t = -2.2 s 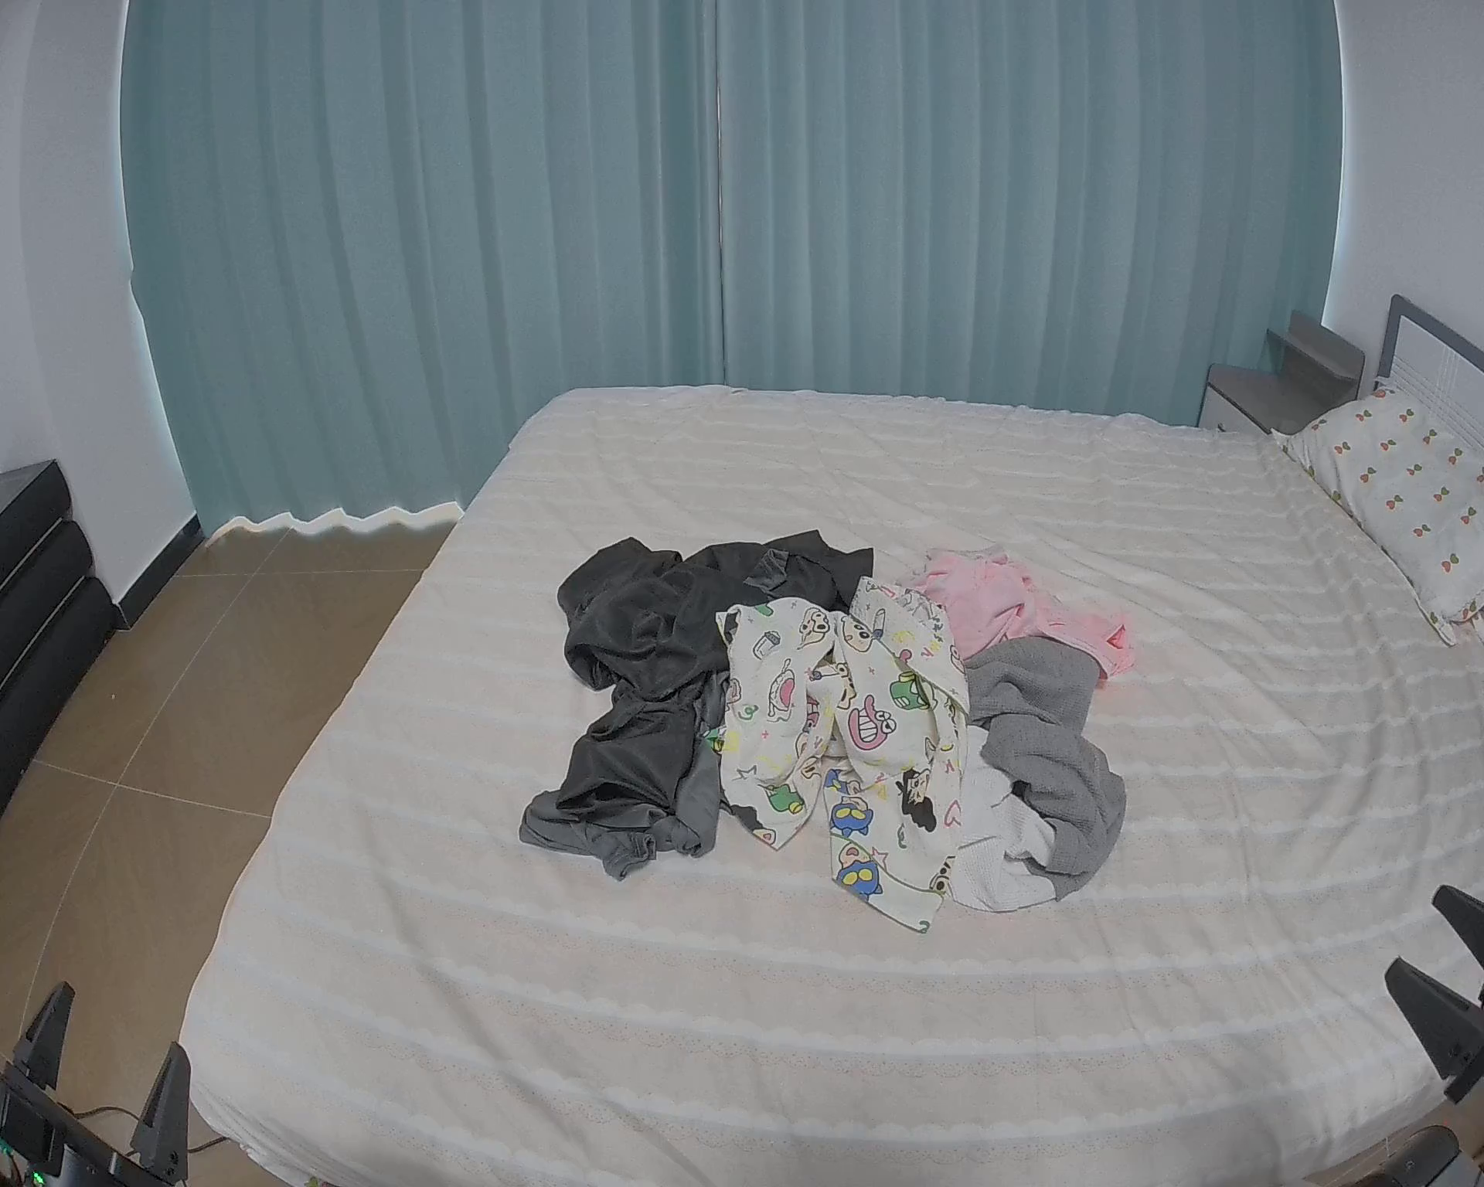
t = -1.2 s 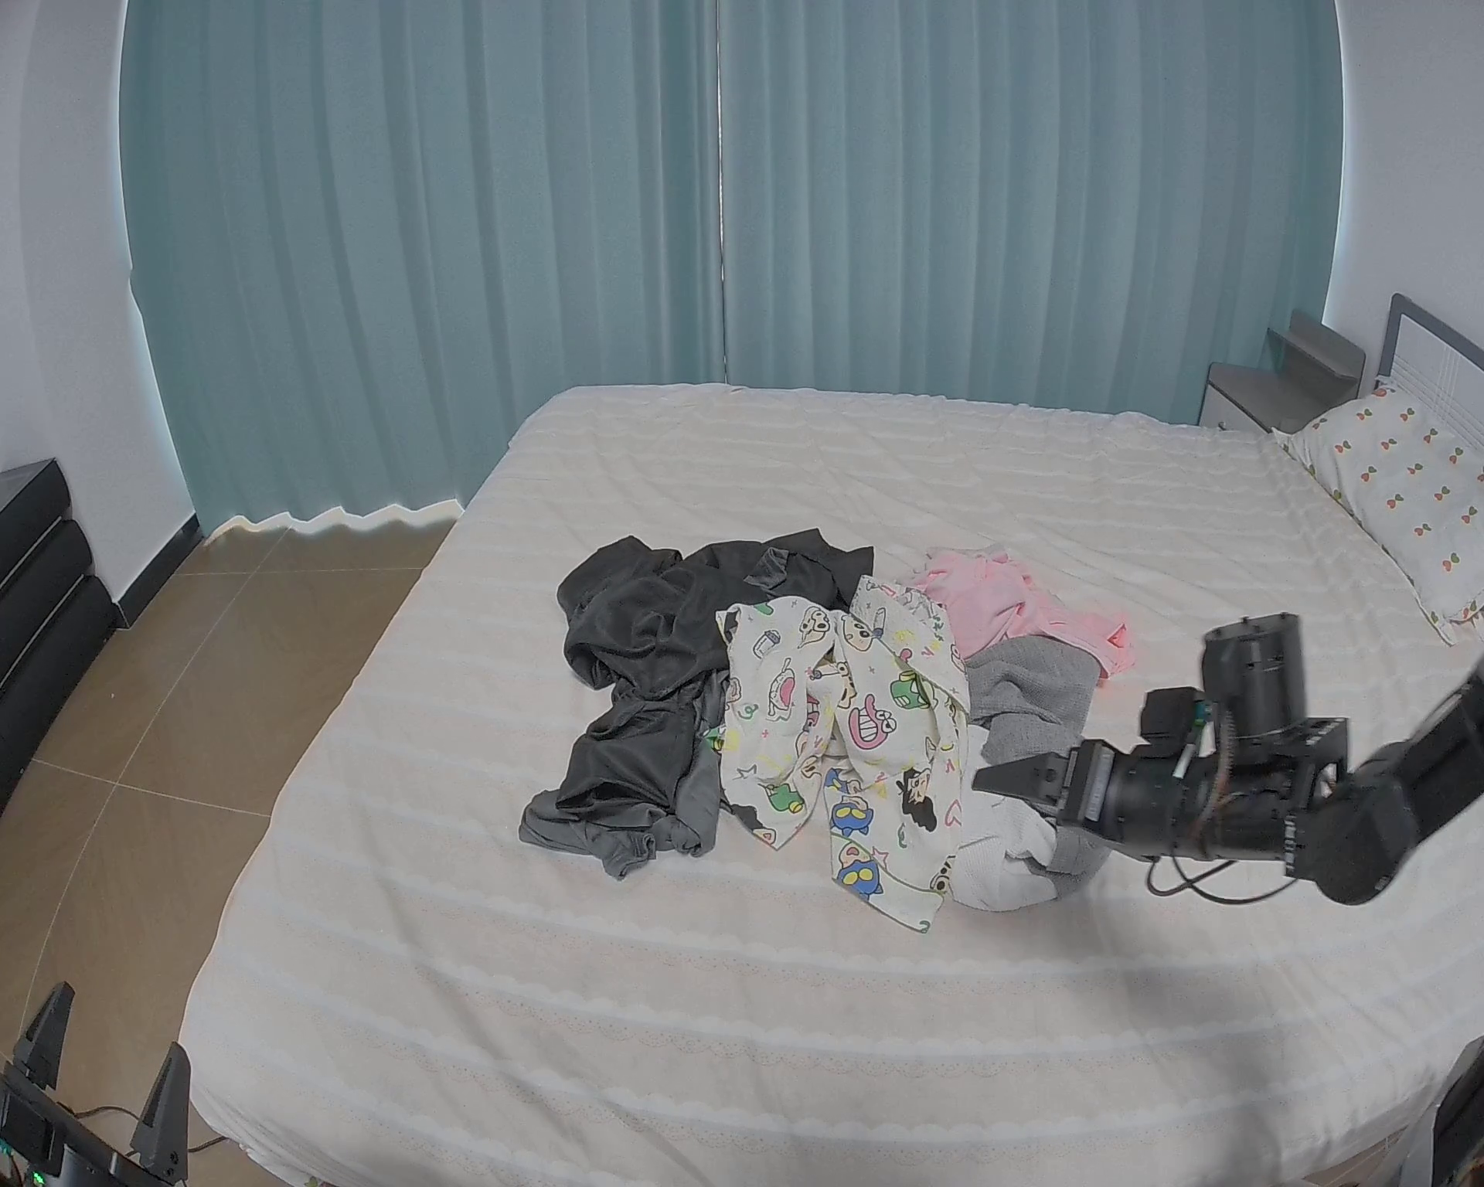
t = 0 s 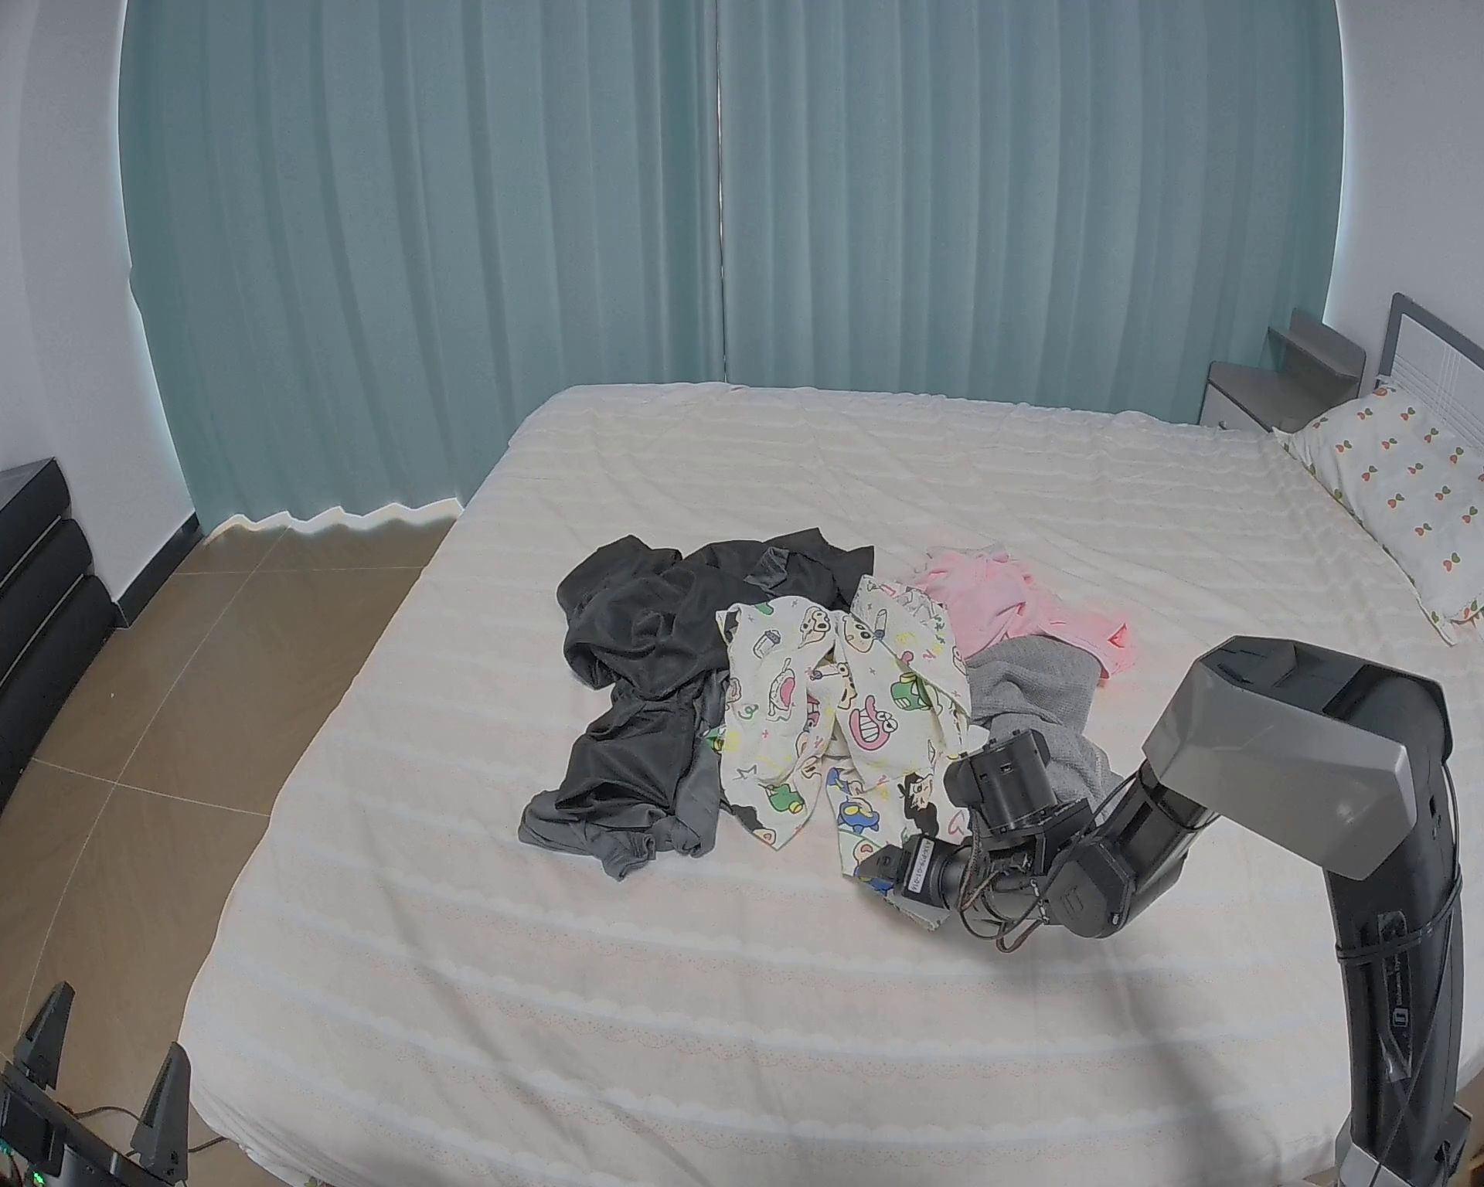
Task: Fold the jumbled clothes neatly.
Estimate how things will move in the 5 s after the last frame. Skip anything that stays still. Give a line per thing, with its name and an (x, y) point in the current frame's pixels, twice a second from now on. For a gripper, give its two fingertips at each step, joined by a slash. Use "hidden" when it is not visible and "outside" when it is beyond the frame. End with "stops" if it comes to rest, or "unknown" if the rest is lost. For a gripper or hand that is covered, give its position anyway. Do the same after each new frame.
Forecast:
white cartoon-print pajama shirt: (849, 730) (849, 730) (849, 730) (849, 730) (849, 721) (849, 707) (850, 685) (852, 651) (854, 618) (858, 593) (865, 586)
robot's left gripper: (73, 989)/(178, 1047) (73, 989)/(178, 1047) (73, 989)/(178, 1047) (72, 989)/(178, 1047) (73, 989)/(178, 1047) (71, 987)/(179, 1048) (9, 871)/(90, 944) (282, 820)/(372, 927) (511, 763)/(637, 847) (590, 694)/(746, 731) (607, 726)/(750, 756)
robot's right gripper: (869, 873)/(959, 900) (862, 874)/(953, 900) (835, 864)/(928, 887) (877, 884)/(882, 885) (896, 862)/(901, 864) (957, 736)/(962, 739) (1001, 509)/(1005, 513) (960, 183)/(965, 192) (874, 47)/(880, 57) (838, 69)/(844, 79) (849, 46)/(855, 56)

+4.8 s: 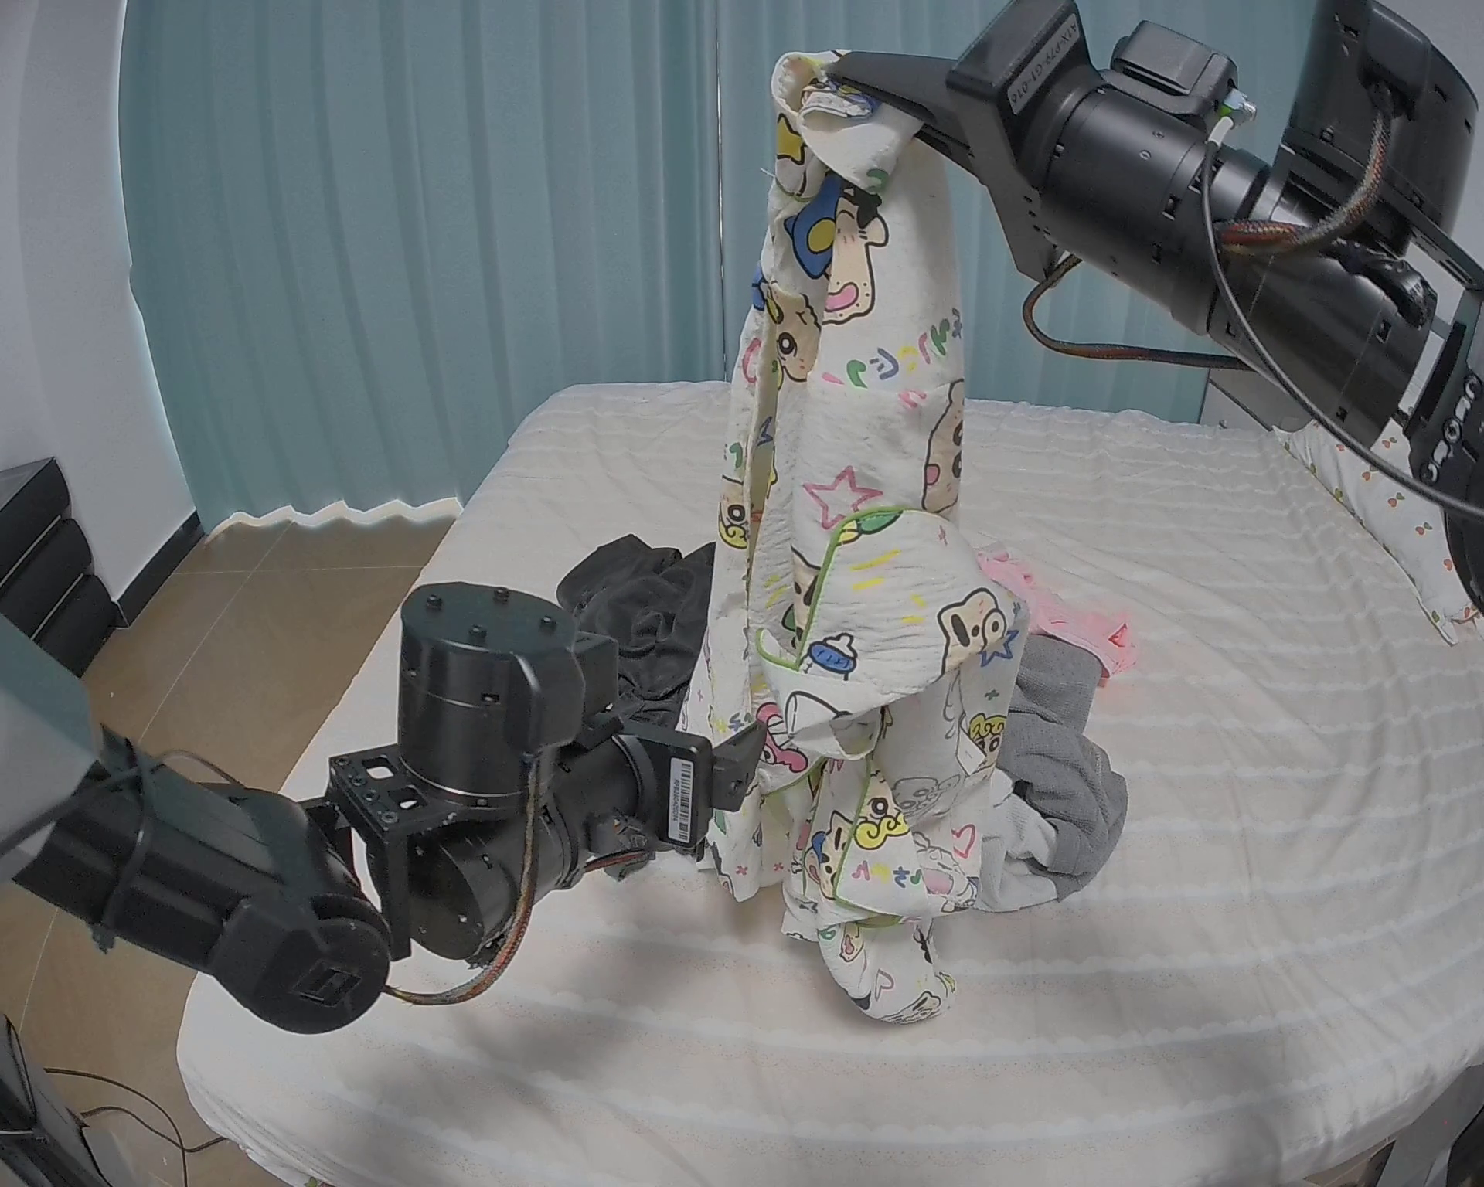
white cartoon-print pajama shirt: (863, 586) (869, 584) (863, 582) (863, 584) (883, 625) (890, 648) (879, 622) (867, 596) (864, 671) (876, 702) (899, 683)
robot's left gripper: (599, 707)/(747, 739) (624, 746)/(761, 776) (601, 807)/(730, 841) (660, 804)/(730, 820) (636, 785)/(642, 786) (504, 632)/(510, 632) (452, 432)/(458, 429) (444, 509)/(450, 506) (486, 638)/(492, 635) (491, 640)/(496, 638) (473, 587)/(479, 584)
robot's right gripper: (842, 66)/(848, 75) (849, 32)/(855, 42) (850, 33)/(856, 43) (848, 39)/(854, 49) (952, 139)/(957, 147) (1093, 239)/(1097, 245) (1149, 104)/(1151, 112) (1137, 246)/(1139, 255) (1119, 377)/(1121, 386) (1146, 340)/(1147, 350) (1191, 258)/(1190, 269)

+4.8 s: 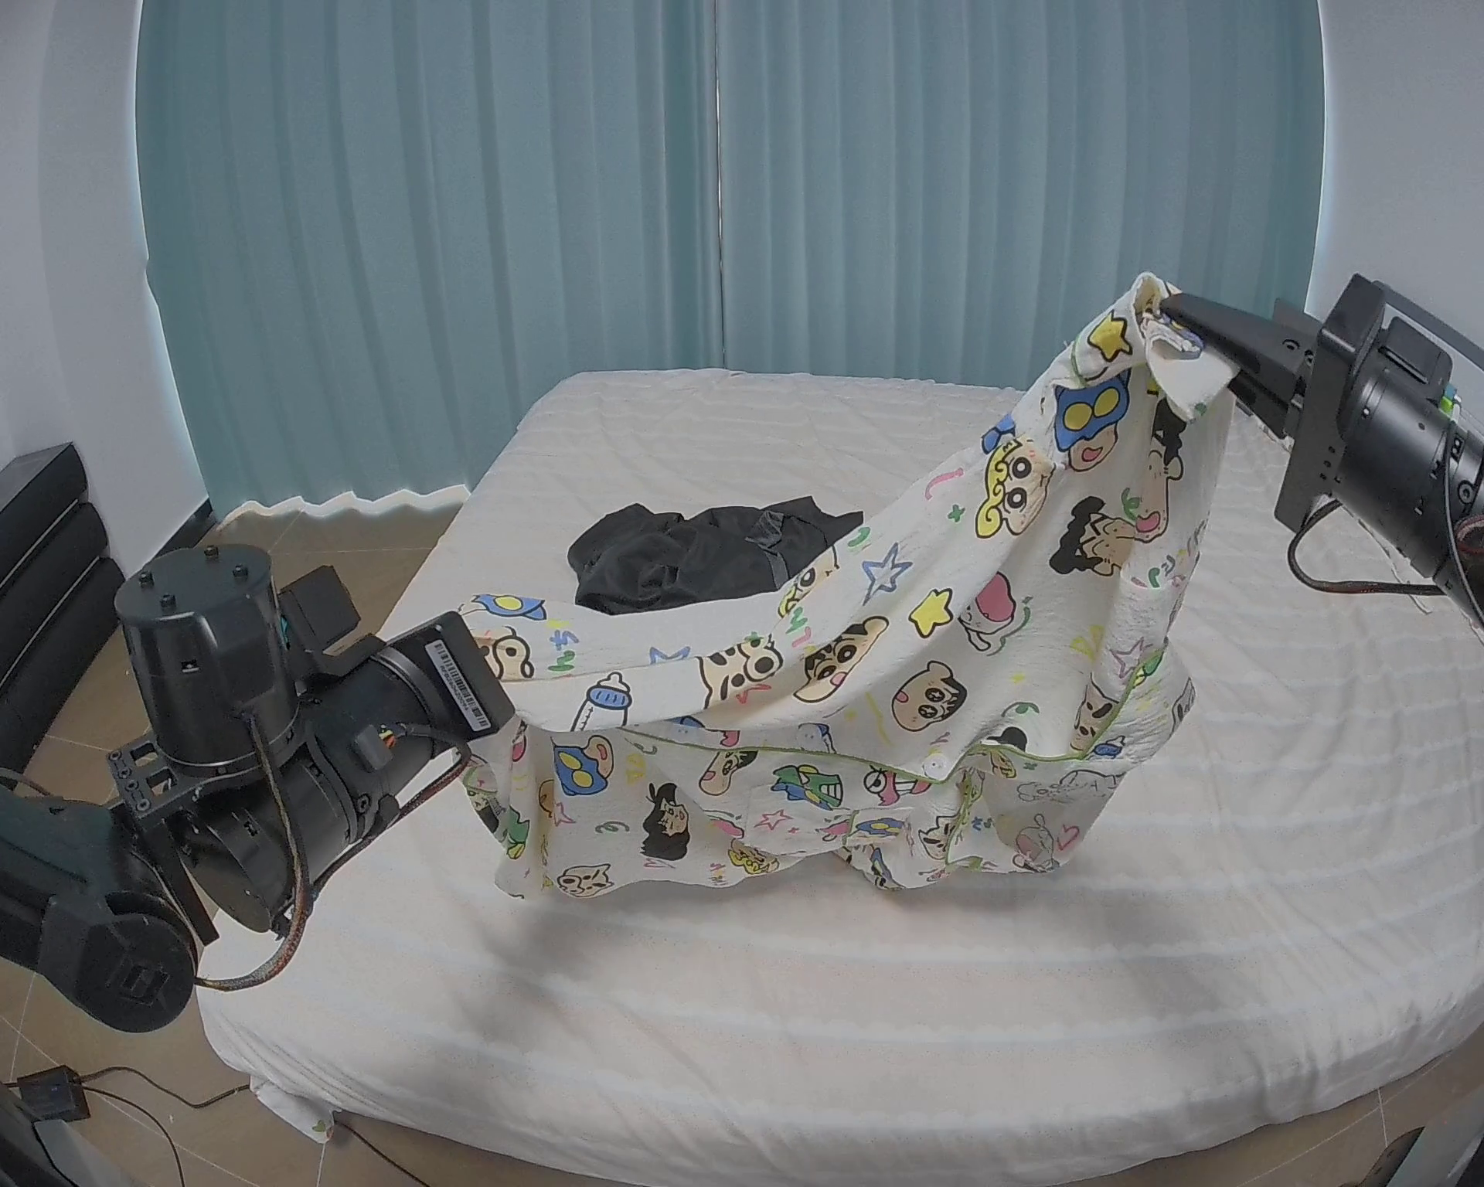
white cartoon-print pajama shirt: (895, 682) (904, 684) (917, 685) (930, 685) (943, 682) (948, 687) (953, 690) (957, 678) (958, 663) (1011, 721) (1025, 765)
gray and white garment: hidden hidden hidden hidden (775, 666) (710, 671) (633, 675) hidden (584, 647) (580, 631) (580, 631)
robot's left gripper: (484, 624)/(490, 621) (479, 600)/(485, 597) (504, 602)/(510, 599) (531, 604)/(537, 601) (541, 580)/(547, 577) (550, 593)/(556, 591) (549, 601)/(555, 599) (545, 601)/(551, 599) (522, 593)/(527, 590) (473, 588)/(478, 585) (482, 642)/(487, 640)
robot's right gripper: (1175, 296)/(1175, 306) (1187, 272)/(1186, 283) (1193, 270)/(1192, 281) (1209, 249)/(1208, 260) (1231, 234)/(1230, 245) (1229, 233)/(1228, 244) (1229, 231)/(1228, 242) (1241, 219)/(1239, 230) (1267, 220)/(1264, 231) (1403, 215)/(1396, 225) (1373, 247)/(1366, 257)

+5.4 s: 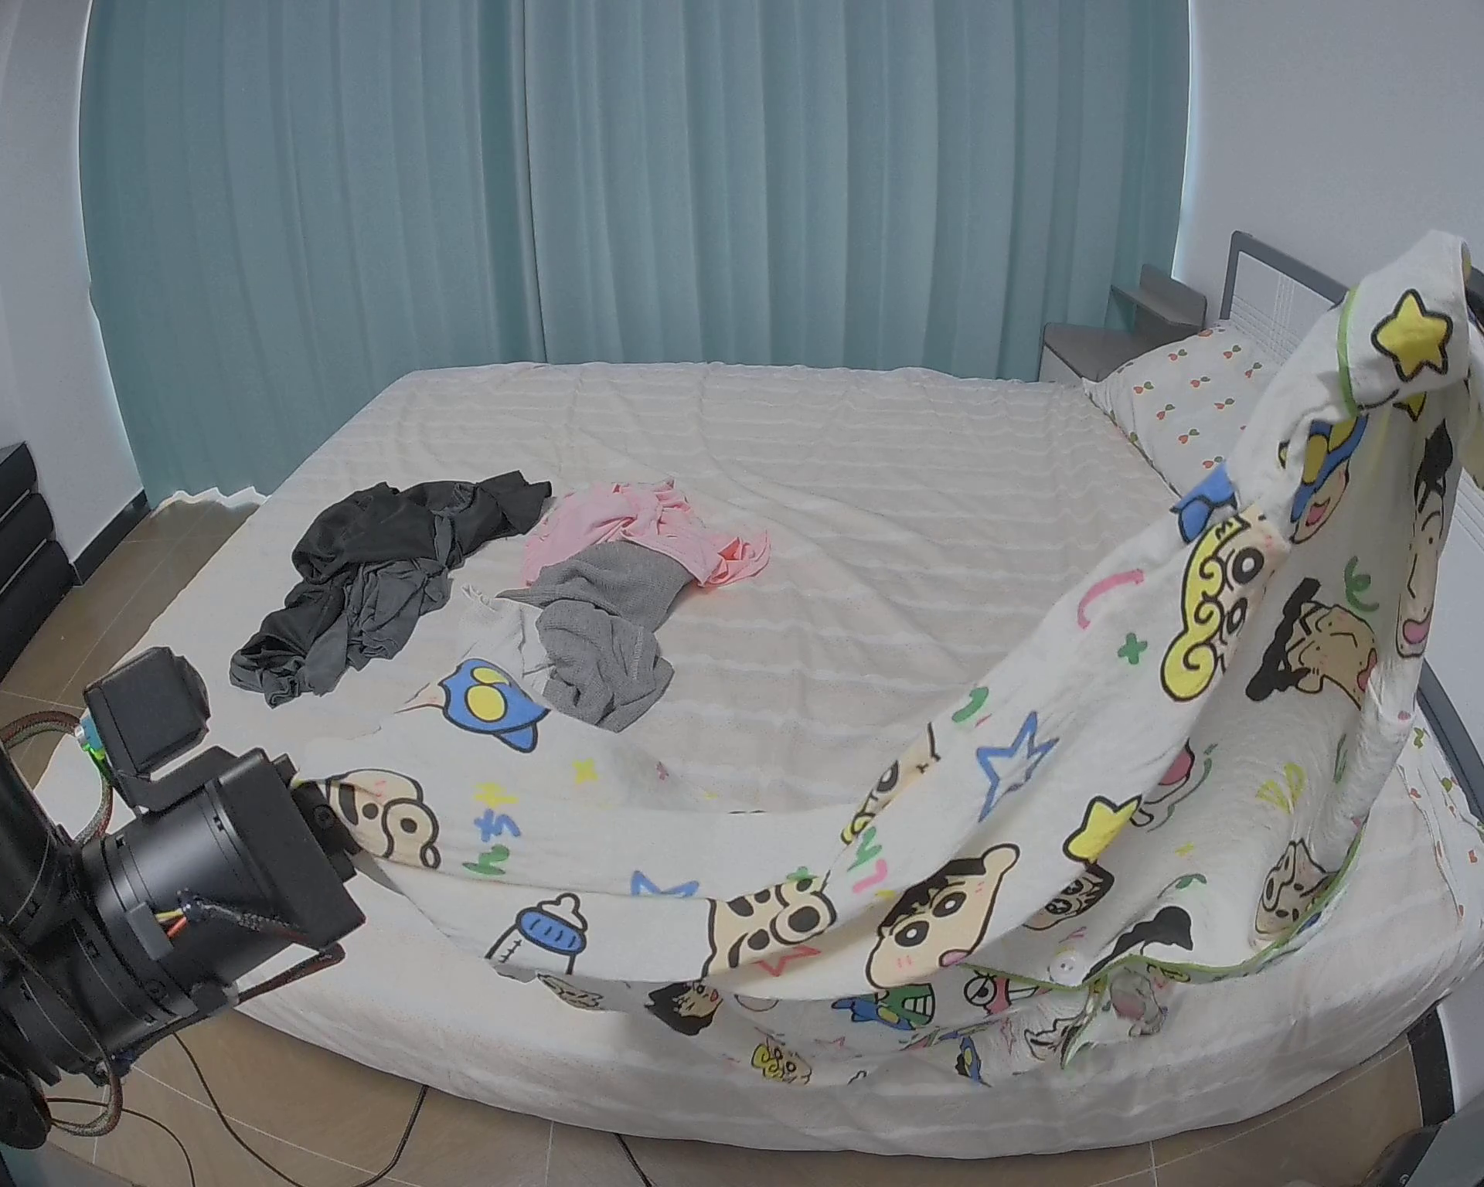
white cartoon-print pajama shirt: (1036, 800) (1039, 807) (1016, 829) (977, 841) (915, 840) (870, 859) (837, 893) (812, 919) (791, 930) stops
gray and white garment: (580, 631) (580, 624) (581, 612) (581, 608) (580, 614) (575, 638) (567, 672) (563, 686) stops
robot's left gripper: (488, 714)/(492, 713) (474, 729)/(477, 728) (484, 753)/(488, 752) (527, 772)/(532, 771) (557, 758)/(562, 756) (565, 727)/(571, 725) (591, 750)/(596, 748) (576, 768)/(592, 762) (482, 759)/(566, 712) (421, 741)/(500, 694) (403, 786)/(481, 732)
robot's right gripper: (1455, 266)/(1445, 277) (1457, 258)/(1447, 269) (1409, 251)/(1400, 262) (1215, 389)/(1212, 398) (1135, 427)/(1135, 434) (1066, 455)/(1068, 461) (994, 525)/(997, 530) (962, 585)/(967, 593) (925, 546)/(975, 610) (990, 598)/(1040, 658) (1036, 810)/(1098, 836)

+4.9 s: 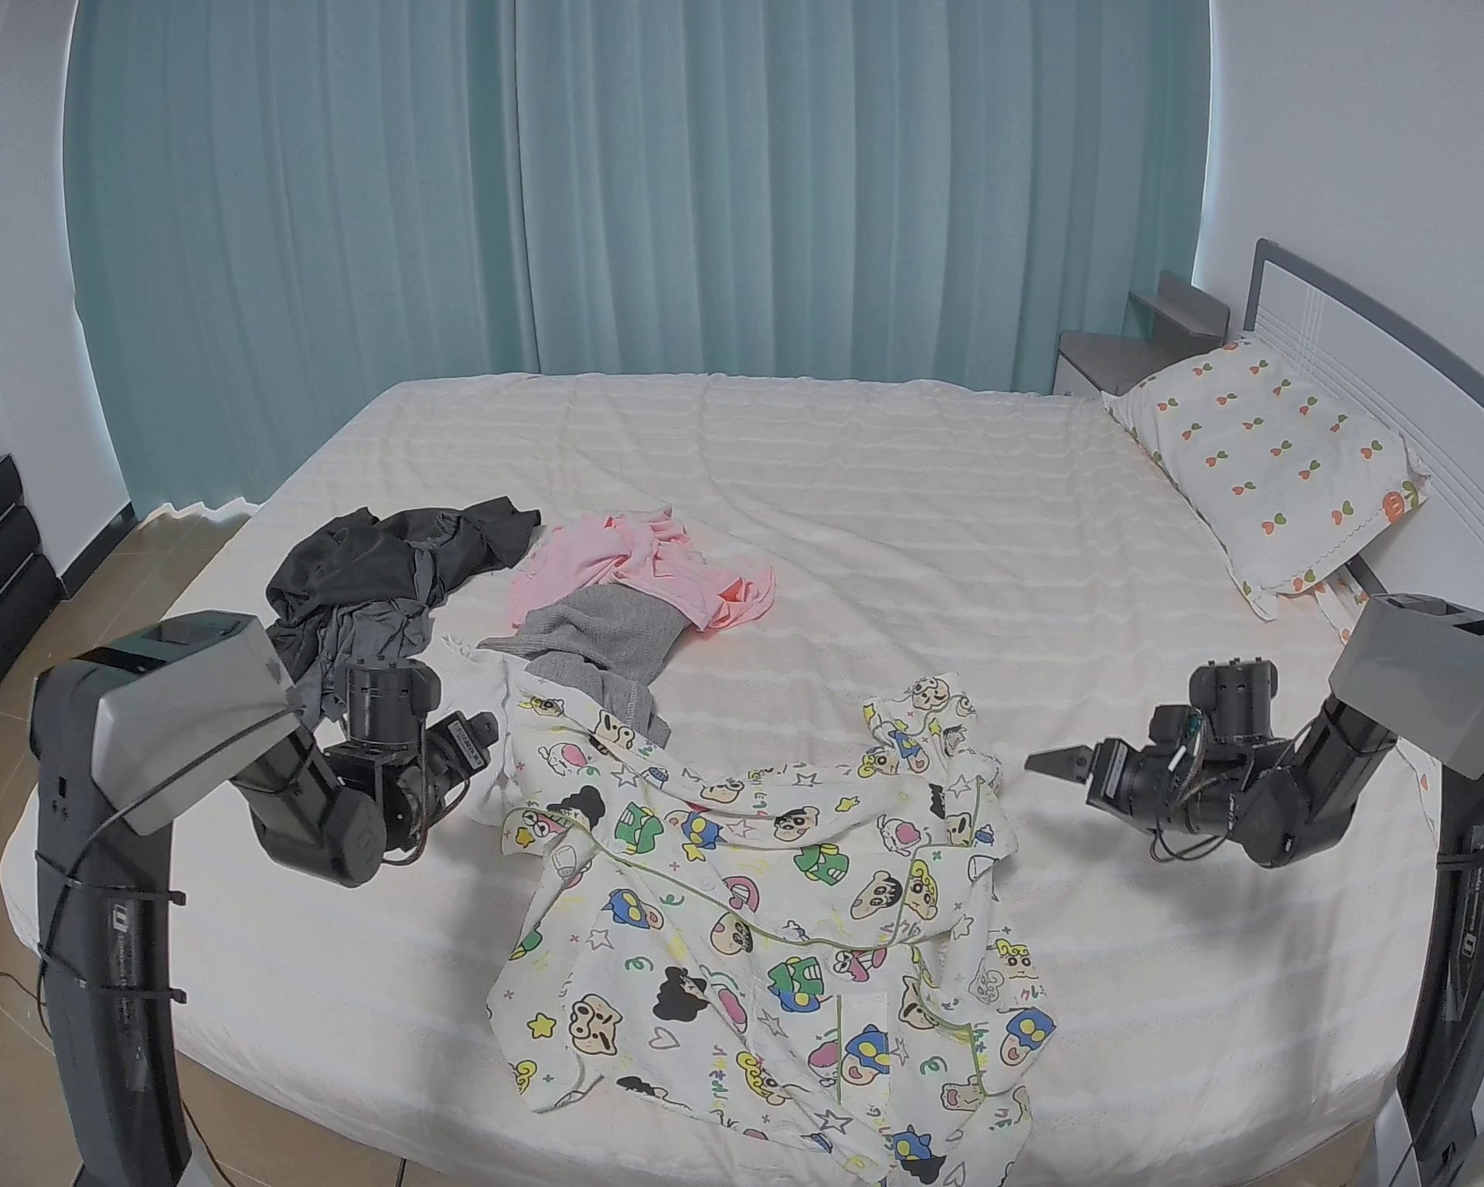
white cartoon-print pajama shirt: (781, 932) (781, 932) (781, 932) (782, 932) (783, 932) (788, 932) (805, 933) (839, 934) (881, 929) (913, 923) (921, 923)
robot's left gripper: (406, 775)/(485, 725) (379, 806)/(453, 743) (373, 841)/(448, 780) (385, 853)/(462, 794) (392, 848)/(468, 789) (389, 849)/(466, 791) (389, 849)/(467, 792) (386, 845)/(464, 786) (391, 847)/(472, 792) (443, 880)/(534, 838) (507, 910)/(600, 874)
robot's right gripper: (1033, 781)/(1093, 812) (1029, 887)/(1102, 889) (976, 928)/(1059, 907) (957, 943)/(1041, 921) (990, 944)/(995, 944) (1020, 918)/(1024, 918) (1103, 887)/(1107, 888) (1178, 865)/(1181, 866) (1229, 845)/(1232, 846) (1274, 836)/(1277, 837) (1240, 826)/(1299, 856)

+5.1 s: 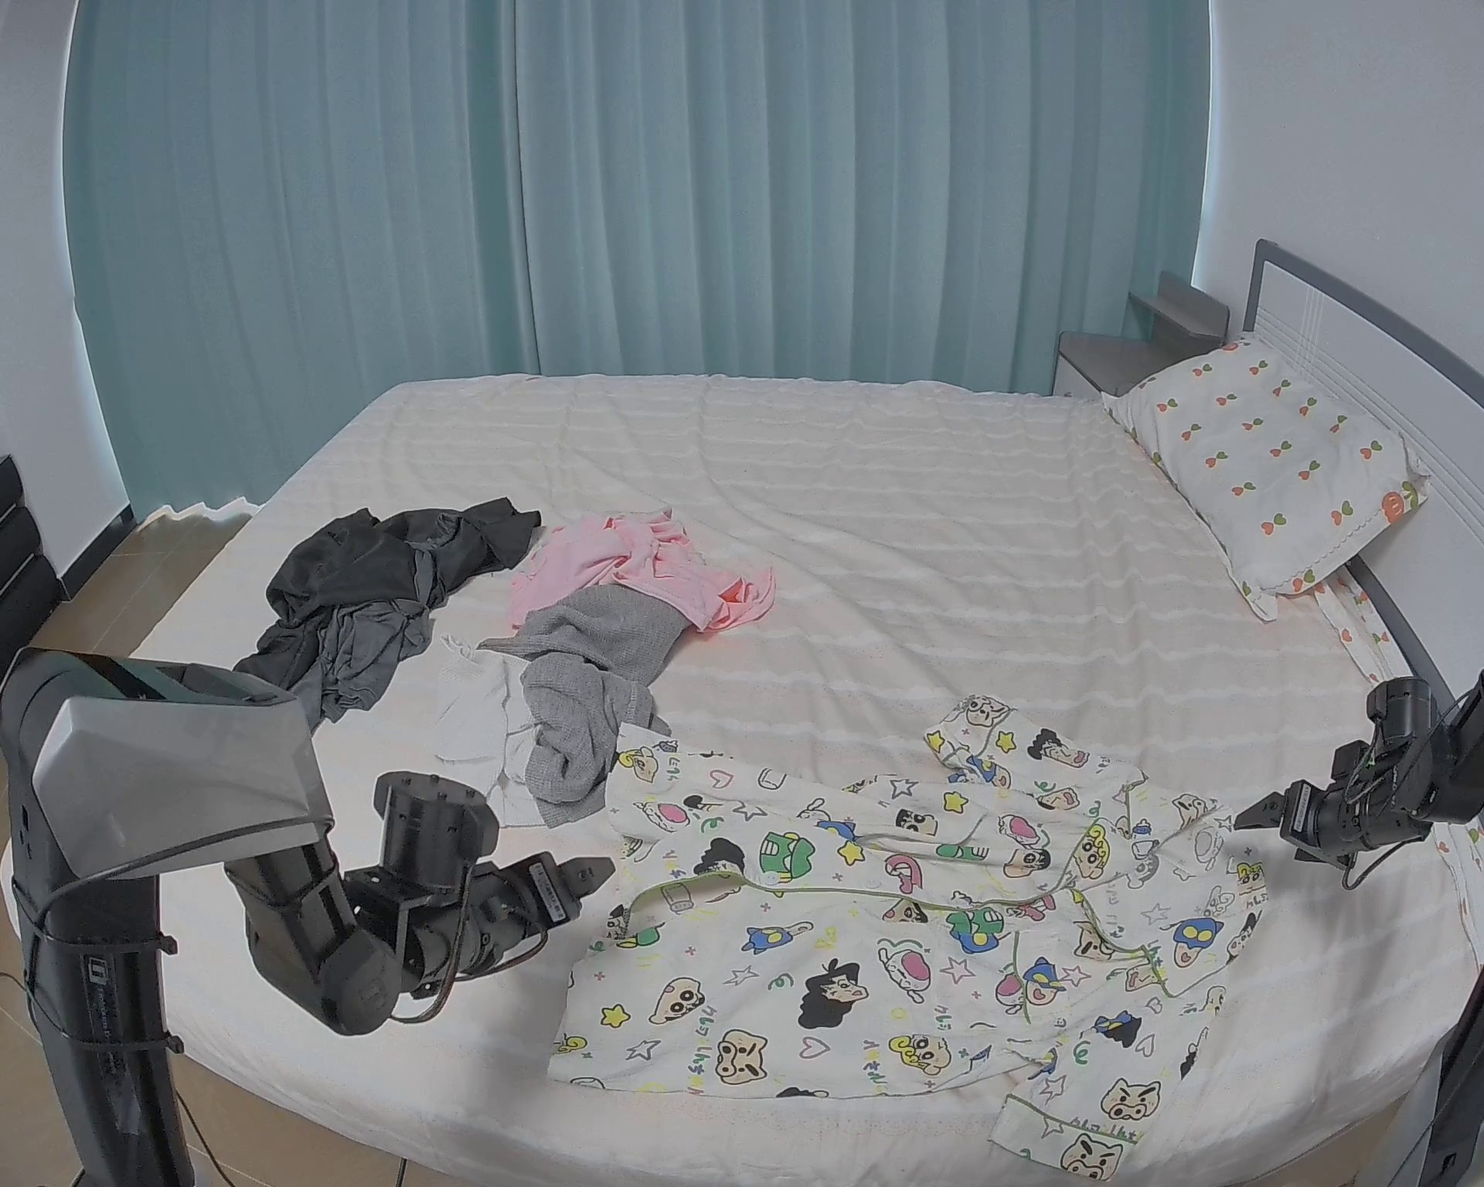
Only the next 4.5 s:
gray and white garment: (559, 698) (559, 698) (559, 698) (554, 695) (530, 679) (496, 674) (489, 695) stops
robot's left gripper: (518, 894)/(609, 854) (550, 817)/(635, 767) (512, 797)/(590, 747) (534, 753)/(543, 747) (446, 655)/(450, 651) (347, 617)/(363, 601) (355, 677)/(423, 618) (520, 720)/(602, 668) (568, 790)/(647, 743) (583, 805)/(659, 759)
robot's right gripper: (1234, 823)/(1292, 854) (1196, 820)/(1252, 856) (1192, 829)/(1249, 860) (1192, 829)/(1249, 860) (1191, 833)/(1248, 863) (1194, 828)/(1251, 859) (1191, 832)/(1248, 863) (1186, 846)/(1241, 877) stops

